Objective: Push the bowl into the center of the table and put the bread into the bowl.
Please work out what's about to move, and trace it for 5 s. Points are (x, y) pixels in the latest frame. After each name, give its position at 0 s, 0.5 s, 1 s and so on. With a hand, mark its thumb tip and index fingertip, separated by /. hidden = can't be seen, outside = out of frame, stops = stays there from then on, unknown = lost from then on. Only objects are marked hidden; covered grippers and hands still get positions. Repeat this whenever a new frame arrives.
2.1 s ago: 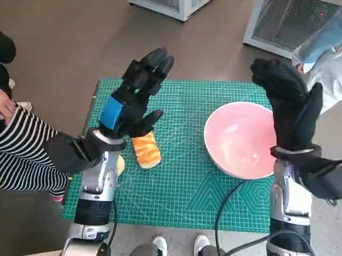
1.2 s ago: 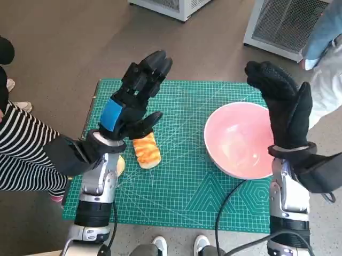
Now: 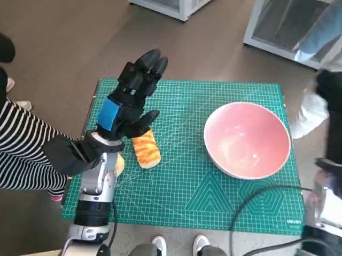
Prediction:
pink bowl: (246, 140) (246, 140) (246, 140) (244, 140) (231, 136) (217, 133) (209, 132) (205, 131) stops
left robot hand: (158, 112)/(158, 52) (158, 112)/(158, 53) (157, 111)/(157, 51) (155, 111)/(155, 51) (151, 113)/(150, 52) (148, 114)/(146, 53) (145, 115)/(142, 55) (144, 115)/(140, 56) (145, 117)/(141, 57) (142, 114)/(143, 57) (130, 125)/(151, 74)
right robot hand: (341, 96)/(320, 75) (341, 115)/(335, 96) (338, 118)/(315, 108) (318, 114)/(288, 106) (304, 106)/(277, 97) (291, 98)/(265, 90) (284, 92)/(257, 84) (283, 88)/(255, 80) (299, 83)/(268, 72) (325, 82)/(270, 61) (332, 100)/(267, 68)
human hand: outside outside outside outside outside outside outside outside (22, 85)/(29, 96) (16, 90)/(24, 100) (20, 86)/(27, 97)

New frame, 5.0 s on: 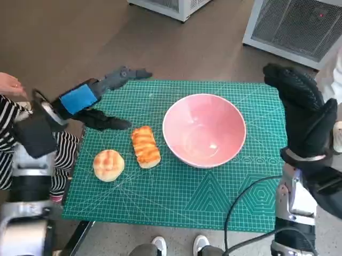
oblong bread roll: (145, 147) (145, 147) (145, 147) (146, 147) (147, 144) (152, 144) (151, 145) (142, 140) (148, 126) (179, 112) (207, 113)
left robot hand: (130, 125)/(151, 74) (122, 146)/(158, 108) (118, 155)/(156, 133) (120, 156)/(156, 140) (128, 155)/(163, 141) (138, 151)/(167, 141) (137, 151)/(166, 143) (127, 145)/(156, 138) (132, 130)/(164, 125) (159, 116)/(198, 109) (188, 116)/(225, 110)
right robot hand: (332, 100)/(267, 68) (330, 100)/(267, 70) (328, 102)/(265, 72) (327, 102)/(265, 73) (327, 103)/(265, 75) (325, 105)/(265, 77) (327, 107)/(266, 79) (327, 108)/(267, 80) (326, 107)/(267, 79) (325, 104)/(266, 76) (327, 104)/(266, 76)
human hand: (20, 86)/(27, 97) (26, 85)/(29, 97) (23, 88)/(27, 100) (23, 89)/(26, 100) (23, 89)/(25, 99) (21, 89)/(24, 100) (21, 90)/(23, 101) (22, 89)/(23, 99) (24, 87)/(23, 97) (22, 88)/(20, 98) (20, 87)/(16, 97)

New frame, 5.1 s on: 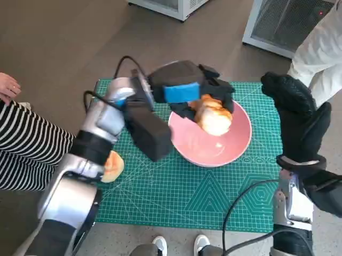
oblong bread roll: (212, 114) (212, 122) (216, 129) (216, 136) (212, 142) (215, 138) (213, 140) (213, 139) stops
round bread bun: (109, 165) (109, 165) (109, 165) (109, 165) (109, 165) (109, 165) (109, 165) (109, 165) (109, 165) (106, 159) (104, 147)
left robot hand: (194, 116)/(230, 110) (196, 125)/(228, 119) (187, 130)/(226, 111) (159, 135)/(203, 104) (110, 143)/(150, 106) (81, 159)/(119, 120) (82, 171)/(118, 133) (92, 181)/(128, 148) (101, 182)/(134, 154) (102, 174)/(129, 155) (102, 161)/(124, 148)
right robot hand: (327, 104)/(266, 76) (332, 109)/(270, 79) (334, 109)/(271, 78) (334, 110)/(271, 79) (332, 111)/(270, 80) (328, 109)/(267, 80) (321, 107)/(261, 80) (320, 106)/(261, 81) (322, 107)/(262, 80) (324, 108)/(263, 81) (326, 109)/(265, 81)

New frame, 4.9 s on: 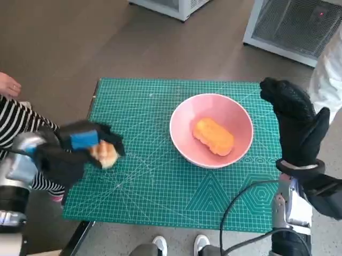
round bread bun: (103, 153) (110, 125) (163, 100) (179, 112) (196, 124) (192, 130) (190, 135) (192, 137) (194, 138) stops
left robot hand: (100, 166)/(123, 154) (108, 141)/(129, 126) (159, 118)/(185, 106) (174, 127)/(200, 119) (190, 135)/(215, 132) (191, 132)/(224, 116) (191, 127)/(228, 97) (184, 111)/(211, 64) (178, 96)/(193, 31) (172, 88)/(181, 13) (167, 92)/(175, 15)
right robot hand: (325, 109)/(265, 81) (326, 109)/(266, 81) (322, 108)/(262, 81) (326, 111)/(266, 83) (331, 115)/(269, 85) (330, 112)/(269, 82) (331, 107)/(269, 77) (335, 92)/(269, 63) (339, 76)/(268, 49) (340, 66)/(267, 40) (335, 62)/(262, 39)

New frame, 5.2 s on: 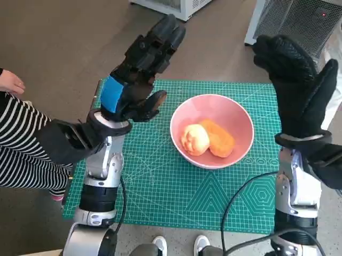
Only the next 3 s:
left robot hand: (165, 93)/(173, 17) (165, 93)/(170, 19) (166, 93)/(173, 20) (167, 94)/(176, 21) (167, 95)/(175, 24) stops
human hand: (24, 85)/(22, 93) (25, 90)/(24, 98) (26, 92)/(25, 100) (29, 93)/(27, 102) (28, 94)/(27, 105) (25, 96)/(25, 108) (22, 98)/(23, 110)

